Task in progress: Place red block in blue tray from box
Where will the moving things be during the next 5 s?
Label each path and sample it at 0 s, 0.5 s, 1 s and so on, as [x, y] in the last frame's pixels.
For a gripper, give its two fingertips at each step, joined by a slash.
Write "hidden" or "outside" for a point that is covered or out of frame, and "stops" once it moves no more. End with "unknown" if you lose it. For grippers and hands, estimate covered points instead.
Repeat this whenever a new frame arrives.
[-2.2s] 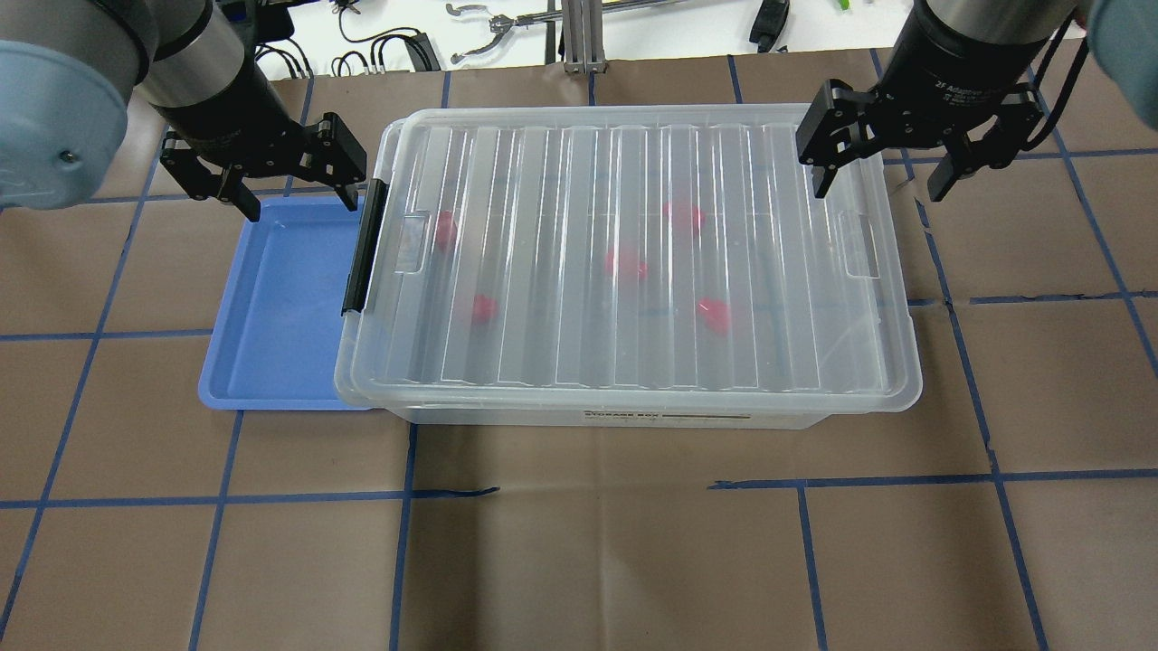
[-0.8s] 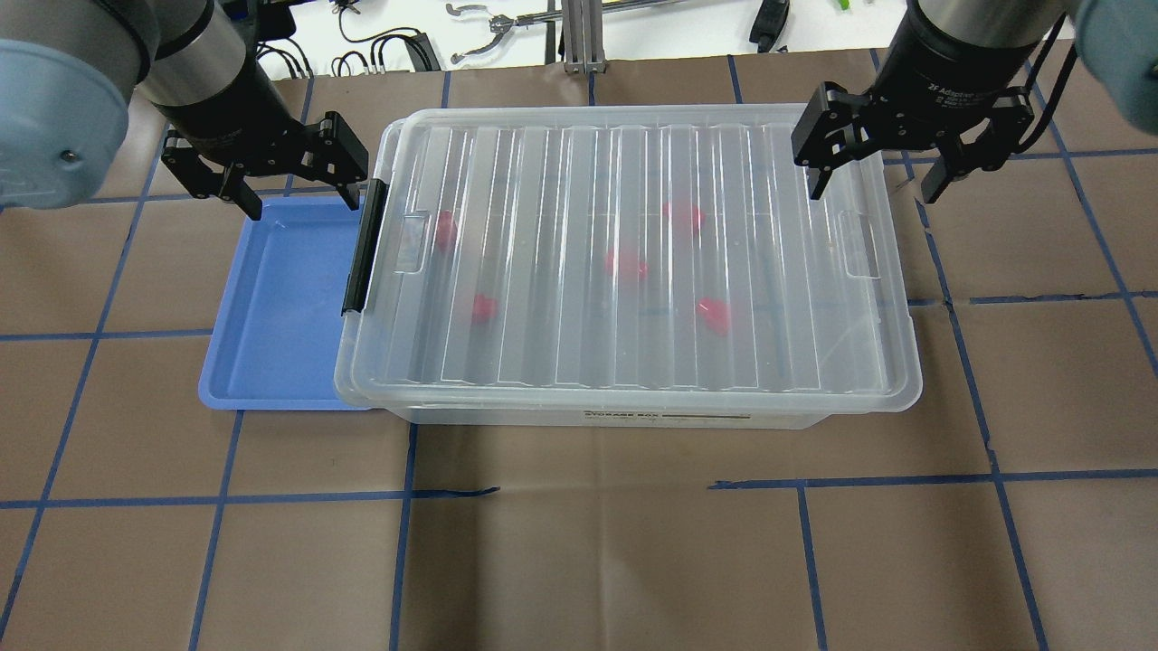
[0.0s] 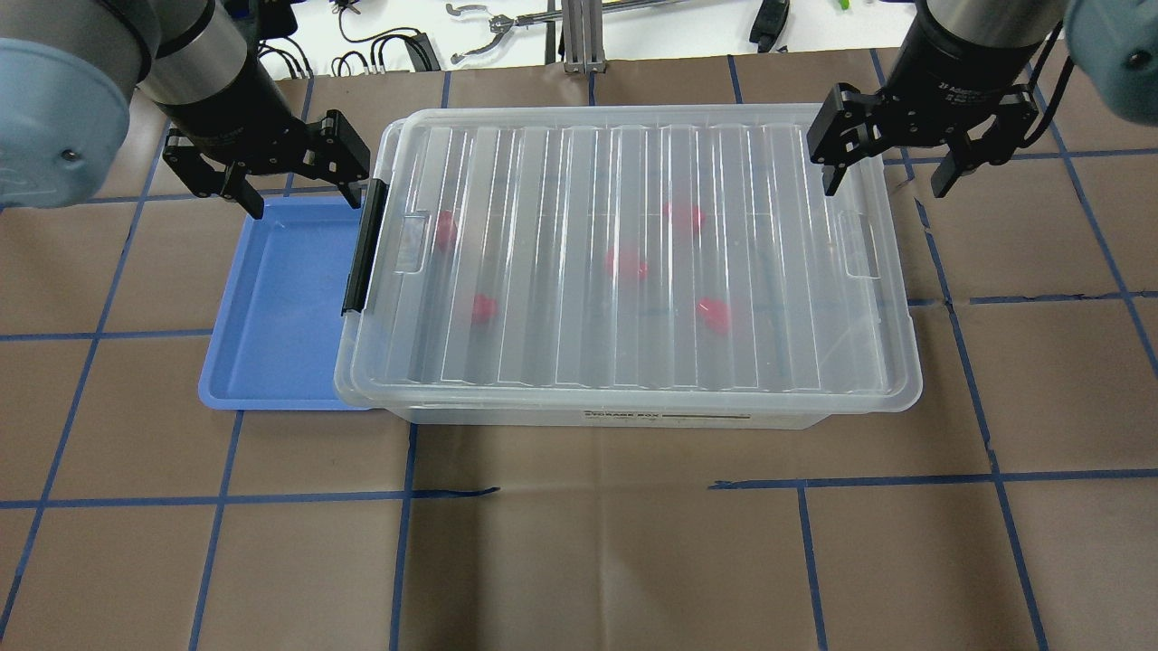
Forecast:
clear plastic box lid: [635, 255] [635, 255] [635, 255] [635, 255] [637, 255] [647, 255] [667, 253] [691, 253] [711, 253] [730, 252] [750, 251]
robot's left gripper: [264, 210]/[353, 200] [262, 209]/[352, 199] [257, 207]/[347, 197] [256, 207]/[346, 196] [256, 207]/[347, 196] [258, 207]/[349, 196] [266, 209]/[356, 199] [268, 210]/[356, 203] [259, 200]/[347, 201] [263, 197]/[343, 217] [285, 196]/[349, 234]
robot's right gripper: [831, 189]/[931, 191] [869, 185]/[962, 187] [886, 213]/[973, 217] [874, 261]/[956, 265] [883, 282]/[966, 284] [897, 286]/[980, 289] [919, 279]/[1001, 278] [946, 279]/[1029, 275] [969, 279]/[1052, 273] [985, 277]/[1068, 267] [1004, 278]/[1086, 266]

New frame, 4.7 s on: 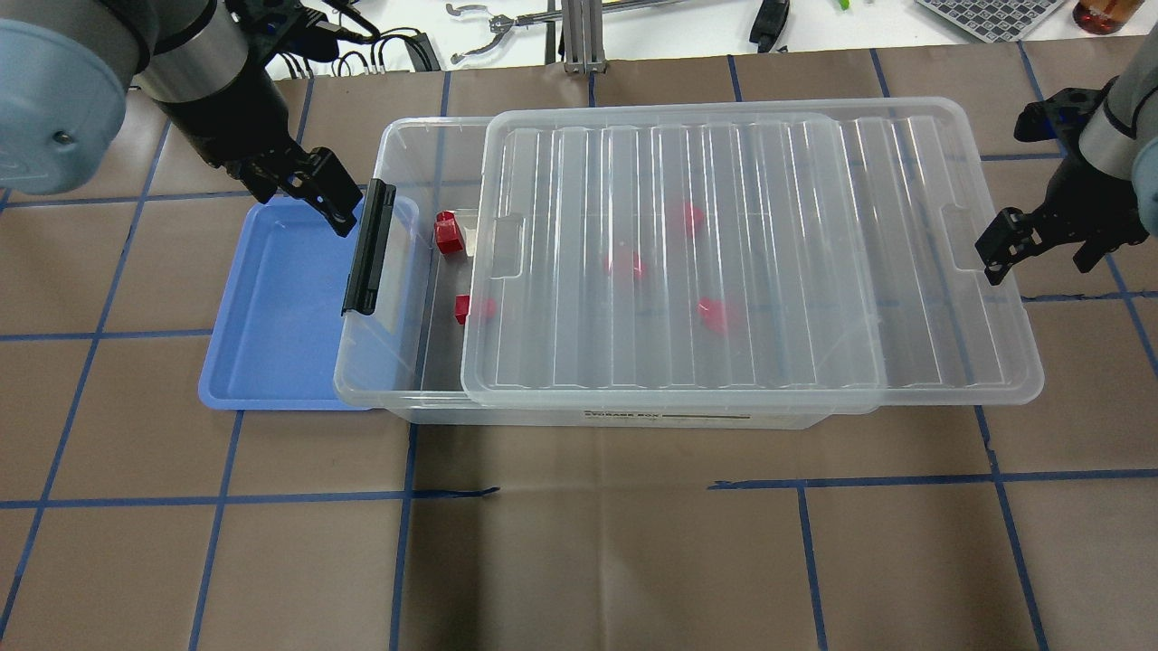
clear plastic box lid: [738, 251] [760, 251] [781, 251] [802, 251] [815, 251] stops
red block: [478, 309] [478, 309] [478, 309] [478, 309] [478, 309] [478, 309] [478, 309] [478, 305] [476, 288] [454, 266] [367, 247]
robot's left gripper: [272, 197]/[345, 227] [297, 200]/[352, 245] [326, 195]/[351, 255] [365, 186]/[370, 252] [416, 225]/[417, 288] [459, 250]/[459, 306] [467, 273]/[467, 323] [473, 284]/[473, 324] [472, 281]/[472, 301] [455, 248]/[457, 270] [370, 211]/[372, 235]
robot's right gripper: [994, 277]/[1077, 266] [1012, 278]/[1093, 266] [1036, 280]/[1119, 267] [1059, 280]/[1143, 267] [1079, 278]/outside [1089, 211]/outside [1009, 142]/[1109, 134] [880, 127]/[984, 123] [800, 147]/[903, 145] [800, 158]/[903, 156] [828, 155]/[931, 154]

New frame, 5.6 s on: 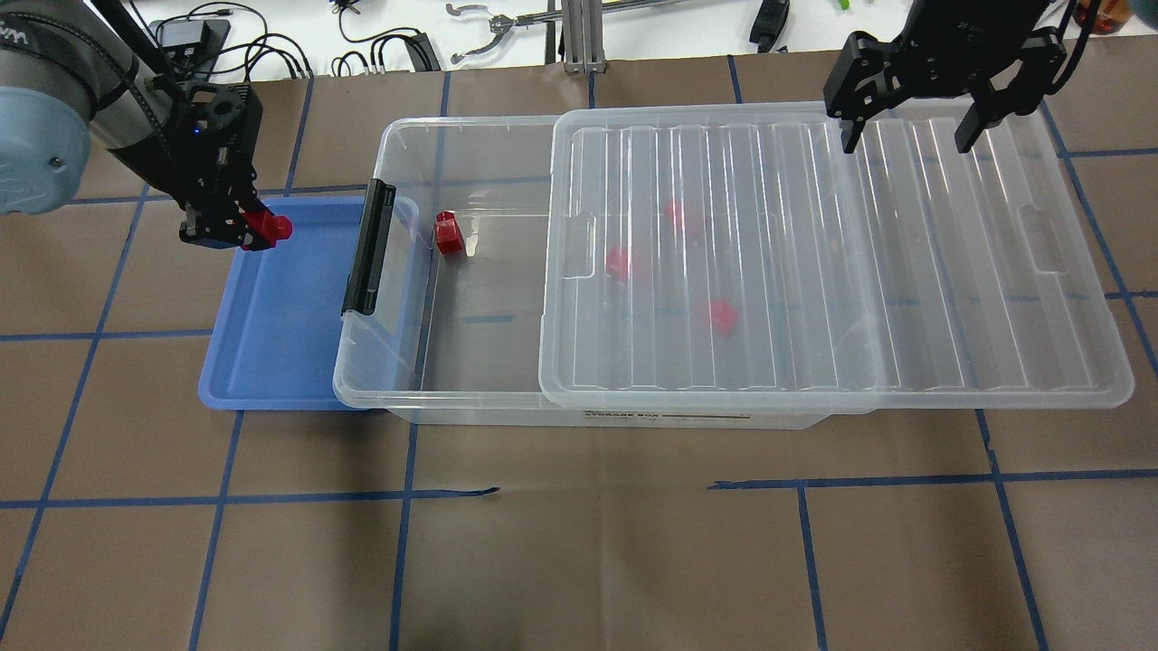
clear plastic box lid: [816, 251] [816, 251] [816, 251] [816, 251] [816, 251] [813, 251] [810, 251] [804, 251] [796, 251] stops
red block: [266, 226] [273, 255] [300, 285] [307, 298] stops
robot's left gripper: [268, 221]/[264, 245] [273, 247]/[267, 268] [300, 278]/[294, 298] [307, 289]/[302, 309] [291, 240]/[276, 292] [288, 181]/[279, 235] [282, 177]/[311, 228] [274, 177]/[348, 204] [283, 195]/[373, 186] [316, 221]/[399, 189] [319, 225]/[401, 192]
robot's right gripper: [851, 146]/[955, 146] [954, 133]/[1059, 134] [1078, 148]/outside [1148, 181]/outside [1144, 226]/outside [1117, 248]/outside [1094, 245]/outside [1071, 241]/outside [1051, 241]/[1135, 244] [1029, 243]/[1109, 248] [992, 241]/[1066, 248]

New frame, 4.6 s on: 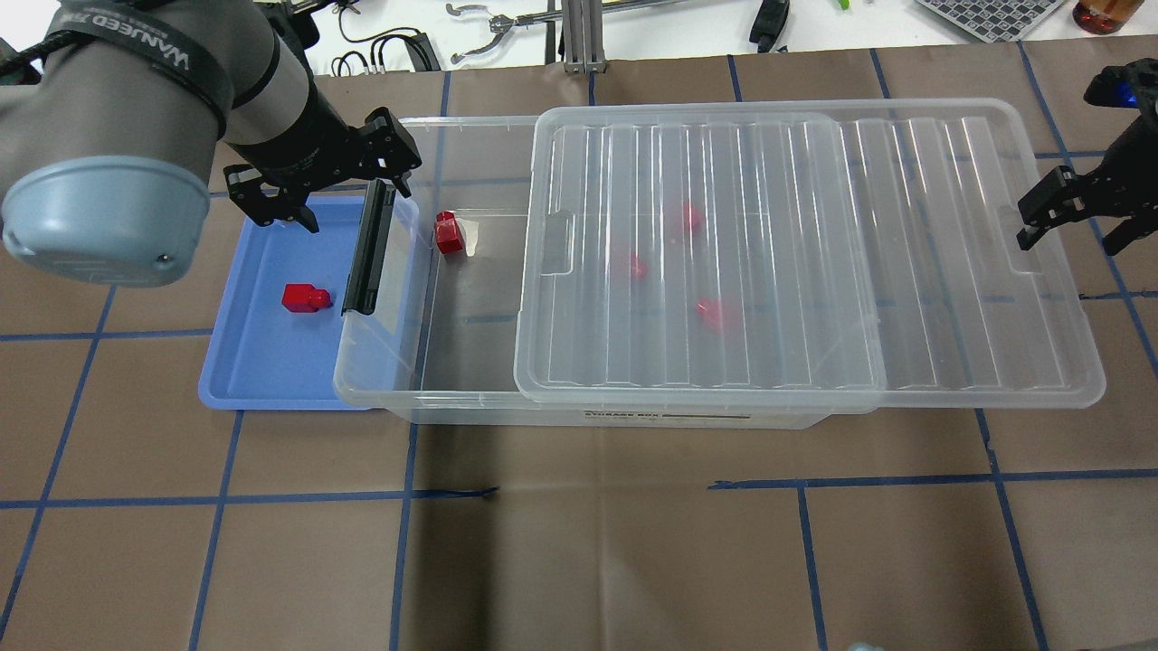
clear plastic box lid: [793, 251] [789, 251] [777, 252] [759, 253] [744, 253] [723, 253] [699, 253] [676, 254] [657, 255] [644, 255] [638, 255]
robot's left gripper: [318, 222]/[401, 190] [318, 225]/[401, 192] [306, 228]/[393, 205] [290, 240]/[382, 229] stops
robot's right gripper: [1024, 243]/[1103, 248] [988, 241]/[1062, 248] [969, 243]/[1042, 249] [951, 255]/[1022, 262] [934, 261]/[1003, 271] [915, 264]/[982, 273] [891, 265]/[959, 274] [868, 266]/[935, 278] [849, 268]/[916, 279] [835, 267]/[901, 278] [835, 263]/[902, 274]

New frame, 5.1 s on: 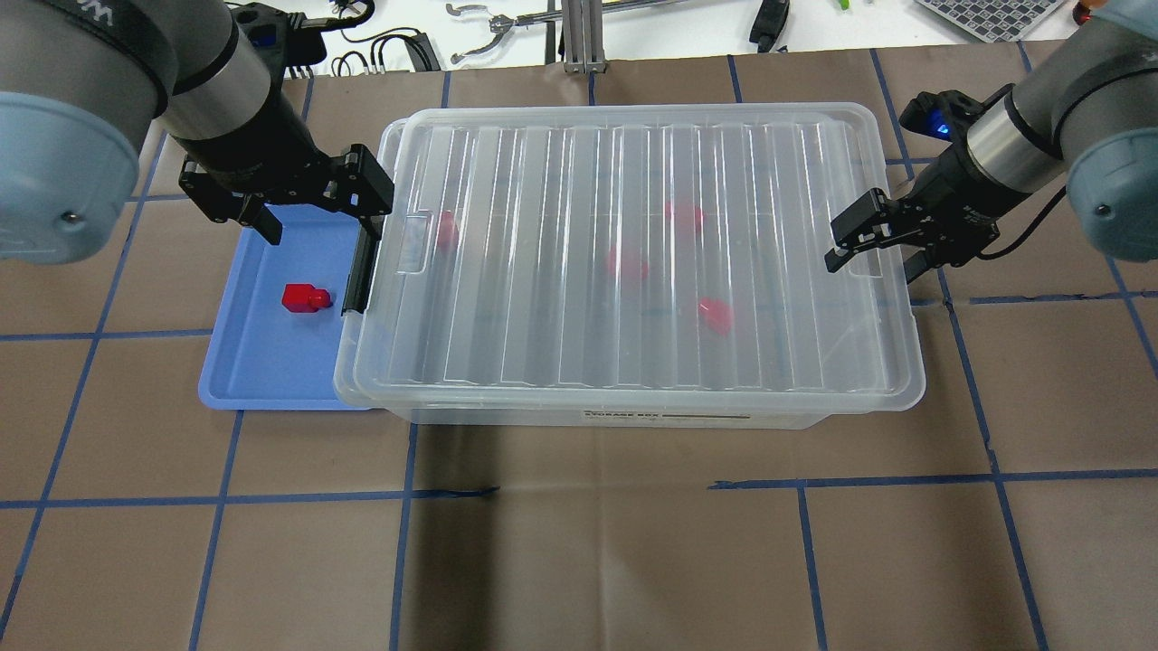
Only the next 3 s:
robot's right gripper: [840, 260]/[908, 270] [881, 208]/[961, 209] [841, 172]/[936, 174] [796, 175]/[898, 180] stops

